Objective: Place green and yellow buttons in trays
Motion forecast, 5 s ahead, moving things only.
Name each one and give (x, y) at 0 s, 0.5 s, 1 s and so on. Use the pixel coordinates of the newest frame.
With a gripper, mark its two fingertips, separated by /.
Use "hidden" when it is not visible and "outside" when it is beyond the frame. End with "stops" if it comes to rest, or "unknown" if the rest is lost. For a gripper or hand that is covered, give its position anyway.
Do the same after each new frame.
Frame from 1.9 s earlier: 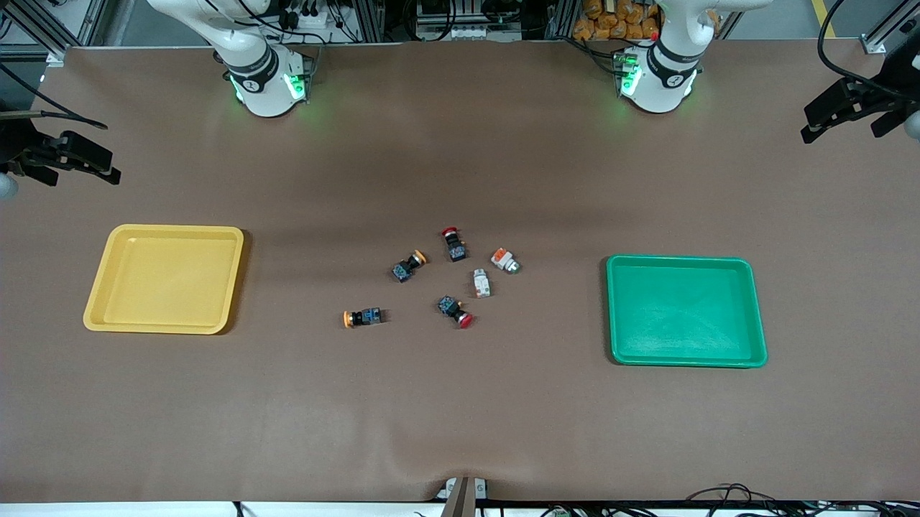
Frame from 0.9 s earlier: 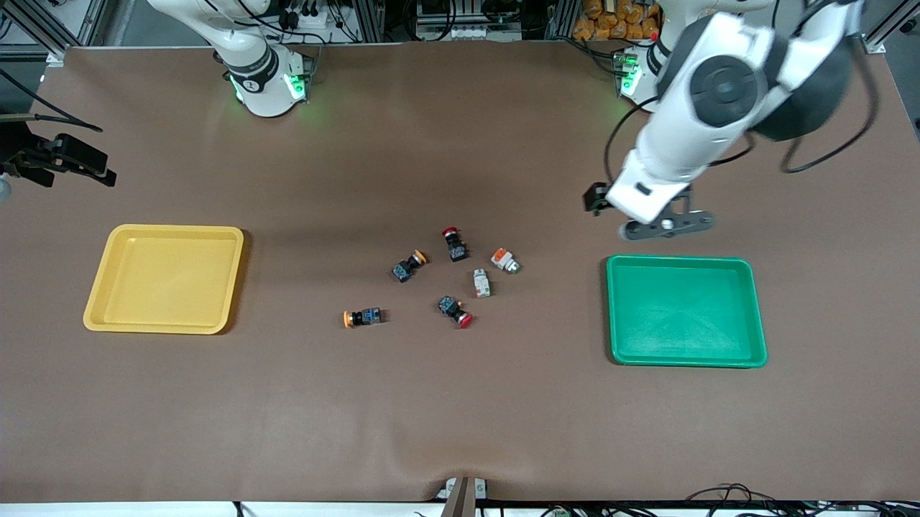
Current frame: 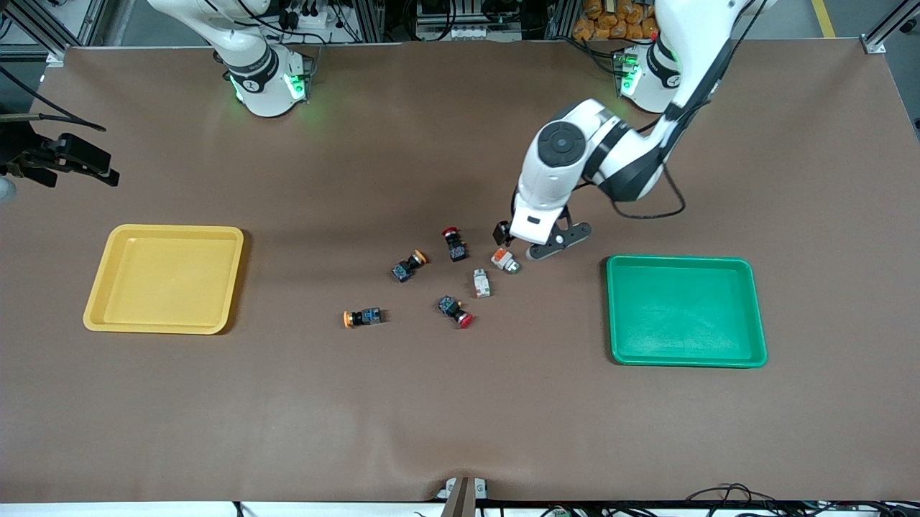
robot's left gripper: (507, 244)/(542, 228) (491, 255)/(522, 236) (492, 257)/(518, 236) (491, 262)/(514, 241) (493, 263)/(513, 245) (498, 265)/(509, 254) (512, 282)/(524, 271) (524, 287)/(536, 276) (555, 301)/(569, 291) (607, 314)/(622, 305) (659, 318)/(675, 310)
robot's right gripper: (57, 180)/(115, 179) (57, 180)/(115, 179) (58, 180)/(116, 179) (121, 198)/(176, 191) (173, 225)/(223, 216) (190, 269)/(237, 262) (212, 288)/(256, 293) (295, 289)/(325, 317) (353, 292)/(365, 330) (363, 295)/(372, 332) (369, 296)/(379, 330)

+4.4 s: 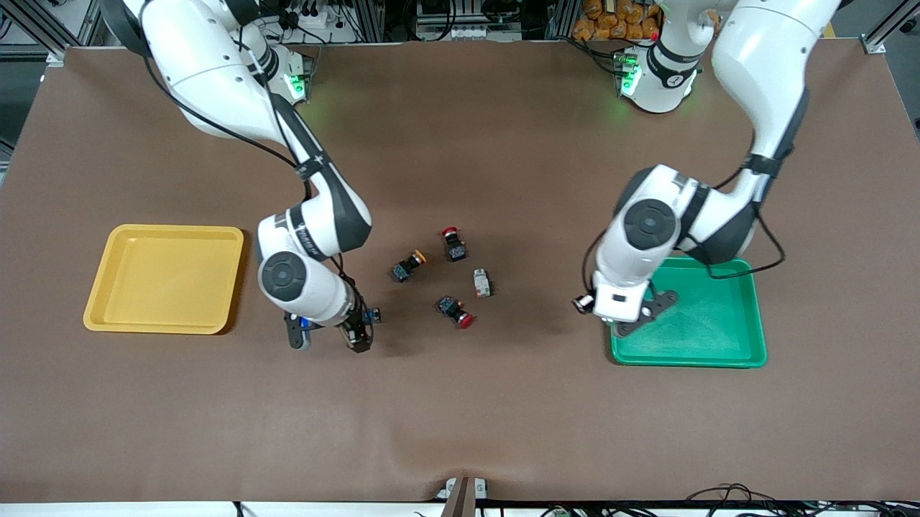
black button with yellow cap: (364, 317) (364, 317) (333, 323) (301, 330) (247, 318) (188, 290) (171, 279) hidden hidden (171, 269) (171, 269)
robot's left gripper: (591, 310)/(606, 300) (648, 319)/(664, 311) (669, 313)/(685, 307) (675, 312)/(691, 307) (671, 318)/(698, 309) (660, 325)/(698, 314) (606, 320)/(643, 307) (555, 310)/(592, 297) (510, 295)/(547, 283) (489, 288)/(526, 277) (478, 285)/(514, 276)
robot's right gripper: (358, 297)/(367, 335) (373, 293)/(383, 328) (369, 306)/(375, 327) (354, 312)/(358, 324) (243, 300)/(254, 310) (176, 267)/(189, 272) (146, 254)/(172, 258) (218, 259)/(256, 274) (297, 258)/(331, 281) (375, 256)/(403, 281) (379, 257)/(404, 281)

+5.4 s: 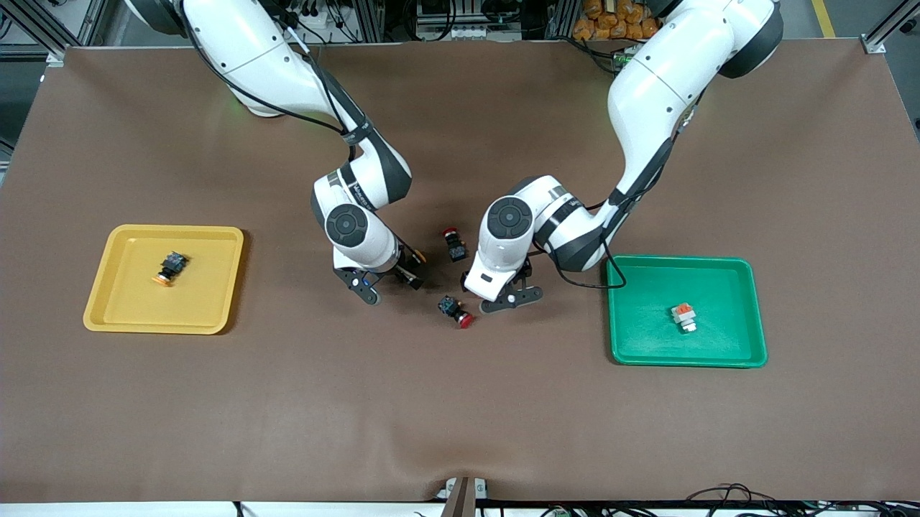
white button with orange tab: hidden hidden hidden hidden (517, 308) (580, 320) (635, 314) (657, 307) stops
black button with yellow cap: (410, 266) (392, 266) (367, 267) (247, 275) (192, 290) (161, 289) stops
robot's left gripper: (476, 291)/(512, 281) (473, 292)/(508, 283) (471, 290)/(501, 282) (480, 293)/(493, 289) (522, 319)/(535, 313) (588, 328)/(602, 322) (647, 319)/(661, 316) (654, 313)/(668, 310) (643, 317)/(678, 311) (651, 316)/(696, 310) (668, 302)/(718, 294)
robot's right gripper: (389, 255)/(413, 277) (397, 263)/(408, 273) (355, 267)/(368, 278) (224, 272)/(241, 278) (156, 273)/(187, 276) (149, 272)/(194, 272) (87, 215)/(135, 214) (66, 175)/(122, 172) (66, 158)/(123, 159) (62, 155)/(120, 156) (58, 158)/(116, 158)

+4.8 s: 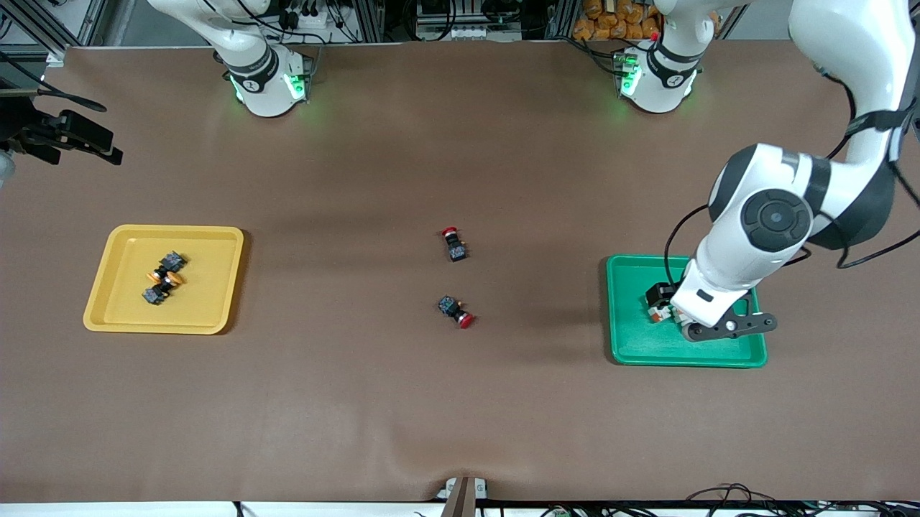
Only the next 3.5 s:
robot's left gripper: (660, 307)/(709, 300) (680, 288)/(732, 277) (690, 256)/(746, 245) (736, 202)/(795, 191) (778, 177)/(840, 173) (772, 151)/(832, 147) stops
robot's right gripper: (60, 157)/(118, 158) (54, 158)/(113, 157) (54, 158)/(112, 158) (50, 167)/(110, 166) stops

